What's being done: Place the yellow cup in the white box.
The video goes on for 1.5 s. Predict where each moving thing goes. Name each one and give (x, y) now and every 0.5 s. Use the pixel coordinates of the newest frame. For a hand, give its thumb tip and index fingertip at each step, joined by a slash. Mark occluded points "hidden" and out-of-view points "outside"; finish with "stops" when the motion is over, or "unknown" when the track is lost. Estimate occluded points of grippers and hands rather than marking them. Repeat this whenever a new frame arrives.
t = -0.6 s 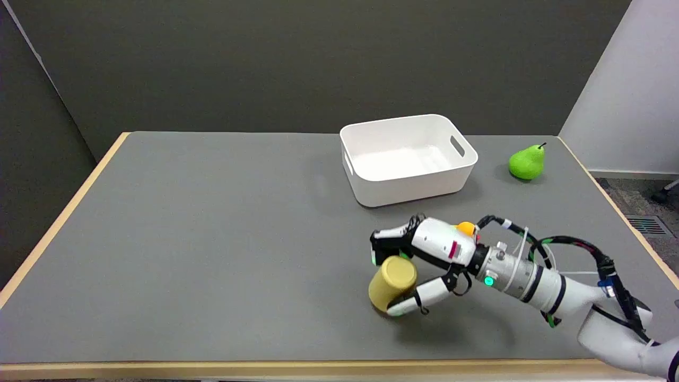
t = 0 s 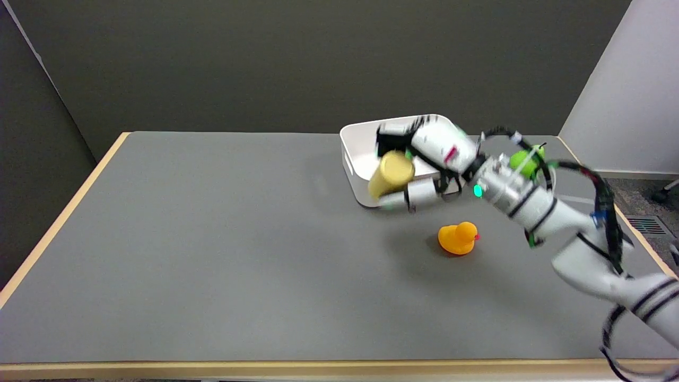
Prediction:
yellow cup: (390, 176) (411, 121) (420, 133) (420, 155)
white robot hand: (381, 203)/(378, 155) (394, 136)/(403, 101) (402, 131)/(412, 100) (402, 114)/(412, 76)

